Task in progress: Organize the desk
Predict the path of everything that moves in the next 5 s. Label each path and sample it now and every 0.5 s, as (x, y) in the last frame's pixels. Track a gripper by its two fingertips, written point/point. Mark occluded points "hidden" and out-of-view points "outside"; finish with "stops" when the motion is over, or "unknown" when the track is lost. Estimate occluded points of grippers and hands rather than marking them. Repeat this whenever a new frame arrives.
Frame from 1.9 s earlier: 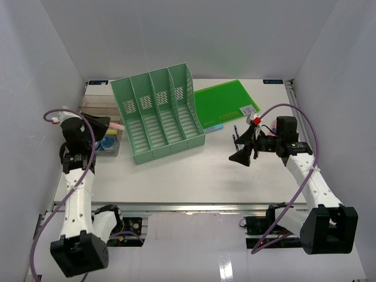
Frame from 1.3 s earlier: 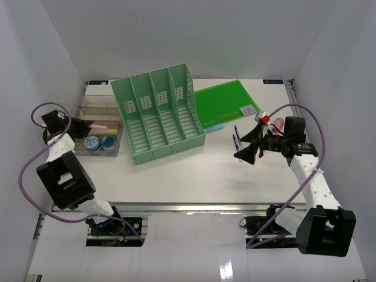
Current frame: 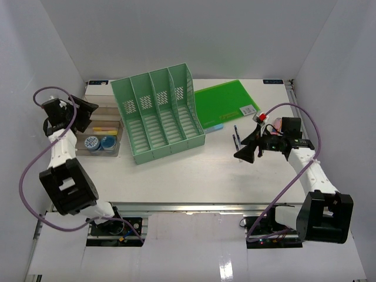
blue highlighter: (213, 128) (213, 128) (213, 128) (213, 130) (214, 134) (215, 134) (225, 126) (225, 130) (224, 135) (176, 127) (125, 122)
robot's left gripper: (90, 120)/(97, 106) (116, 141)/(125, 135) (122, 146)/(131, 142) (123, 147)/(131, 143) (135, 150)/(140, 145) (150, 149)/(155, 144) (180, 149)/(188, 142) (204, 133)/(214, 125) (218, 128)/(223, 124) (210, 129)/(212, 128) (102, 118)/(103, 115)
robot's right gripper: (234, 154)/(240, 143) (227, 139)/(225, 120) (222, 133)/(216, 119) (217, 137)/(212, 126) (218, 137)/(216, 133) (220, 137)/(219, 133) (230, 129)/(230, 124) (228, 134)/(229, 130) (221, 135)/(222, 131) (218, 139)/(223, 129) (229, 156)/(234, 143)

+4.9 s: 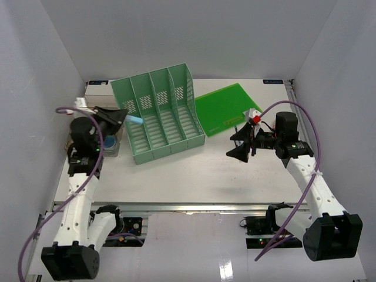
blue highlighter: (131, 119) (102, 134) (100, 119) (103, 124) (106, 133) stops
blue pen: (239, 138) (239, 138) (239, 138) (239, 138) (239, 138) (239, 138) (239, 138) (241, 138) (246, 140) (234, 143) (233, 143)
robot's left gripper: (124, 112)/(126, 110) (96, 131)/(97, 128) (95, 118)/(95, 115) (96, 126)/(98, 113) (90, 118)/(95, 103) (129, 142)/(135, 135) (144, 159)/(149, 155) (166, 170)/(172, 166) (209, 161)/(219, 160) (237, 147)/(244, 147) (241, 144)/(242, 144)
robot's right gripper: (226, 153)/(230, 138) (233, 155)/(237, 142) (233, 155)/(238, 142) (234, 154)/(239, 141) (238, 150)/(248, 143) (241, 128)/(246, 127) (235, 133)/(240, 132) (239, 133)/(241, 133) (241, 135)/(242, 135) (231, 137)/(232, 137) (229, 135)/(232, 134)

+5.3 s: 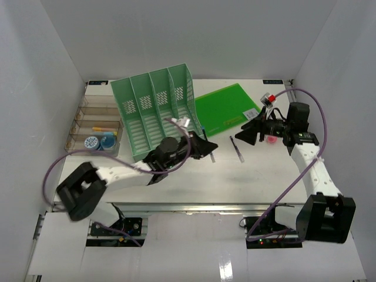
blue pen: (208, 144) (145, 128) (87, 111) (93, 105) (98, 109) (101, 116) stops
purple pen: (237, 149) (237, 149) (237, 149) (237, 149) (237, 149) (237, 149) (237, 149) (237, 149) (238, 149) (234, 151) (227, 153)
robot's left gripper: (216, 143)/(217, 143) (123, 110)/(124, 109) (90, 110)/(90, 108) (96, 105)/(96, 103) (102, 109)/(102, 107) (102, 116)/(104, 104) (92, 109)/(97, 95) (137, 139)/(143, 132) (187, 156)/(195, 155) (209, 148)/(220, 144) (225, 142)/(230, 141)
robot's right gripper: (235, 135)/(241, 127) (238, 145)/(243, 135) (241, 145)/(245, 135) (242, 144)/(247, 134) (243, 144)/(248, 134) (244, 143)/(249, 133) (236, 149)/(248, 141) (232, 154)/(242, 148) (237, 149)/(238, 149) (233, 147)/(233, 146) (228, 152)/(228, 151)

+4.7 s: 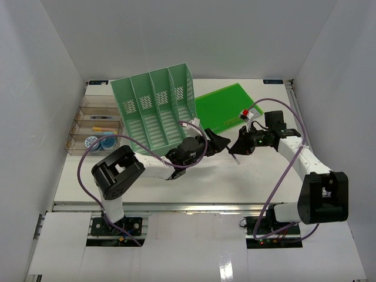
purple pen: (231, 152) (224, 155) (165, 137) (104, 117) (95, 109) (103, 114) (106, 115) (107, 116) hidden (107, 116) (107, 116)
robot's left gripper: (220, 143)/(229, 139) (226, 143)/(227, 142) (153, 122)/(154, 121) (94, 112)/(94, 110) (87, 106)/(87, 104) (99, 112)/(99, 111) (97, 115)/(99, 103) (87, 109)/(93, 95) (132, 130)/(140, 124) (161, 150)/(168, 149) (197, 169)/(206, 168)
robot's right gripper: (229, 151)/(229, 150) (226, 155)/(228, 150) (230, 162)/(231, 149) (232, 162)/(232, 150) (232, 162)/(232, 151) (232, 163)/(232, 151) (232, 163)/(233, 152) (245, 147)/(259, 139) (267, 131)/(285, 135) (267, 129)/(280, 132) (264, 133)/(271, 135)

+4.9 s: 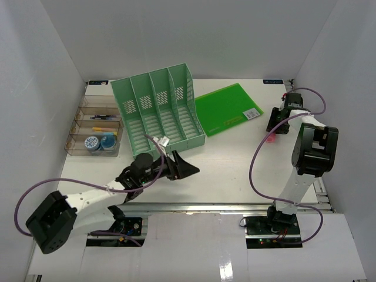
pink-capped tube: (274, 130) (250, 143) (247, 150) (245, 151) (245, 152) (243, 154) (181, 116) (109, 74) (91, 84) (99, 93) (102, 98)
robot's left gripper: (189, 169)/(198, 168) (226, 150)/(235, 149) (242, 147)/(252, 146) (238, 147)/(246, 146) (241, 140)/(247, 139) (242, 139)/(247, 138) (197, 122)/(206, 122) (78, 57)/(89, 49) (80, 75)/(91, 69) (90, 84)/(100, 78) (92, 89)/(100, 83)
robot's right gripper: (268, 130)/(276, 133) (249, 145)/(253, 143) (244, 153)/(246, 150) (243, 155)/(244, 151) (243, 155)/(244, 151) (243, 154)/(244, 150) (243, 155)/(245, 145) stops

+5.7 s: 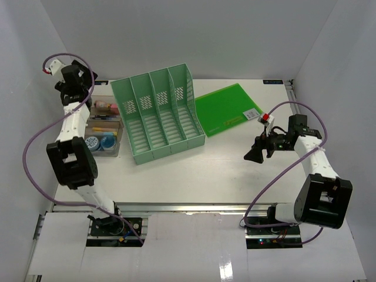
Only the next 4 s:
green folder: (225, 109) (225, 109) (225, 109) (225, 108) (228, 111) (239, 115) (247, 119) (250, 121) (247, 117)
robot's left gripper: (77, 87)/(89, 72) (108, 105)/(116, 95) (137, 137)/(143, 136) (148, 146)/(154, 144) (181, 159)/(190, 159) (221, 145)/(235, 154) (240, 141)/(251, 156) (242, 139)/(244, 142) (240, 138)/(241, 140)
robot's right gripper: (244, 157)/(251, 147) (246, 130)/(257, 127) (241, 119)/(247, 126) (244, 116)/(247, 121) (248, 118)/(248, 119) (265, 121)/(265, 121) (272, 128)/(273, 128) (271, 130)/(271, 130) (267, 122)/(273, 131)

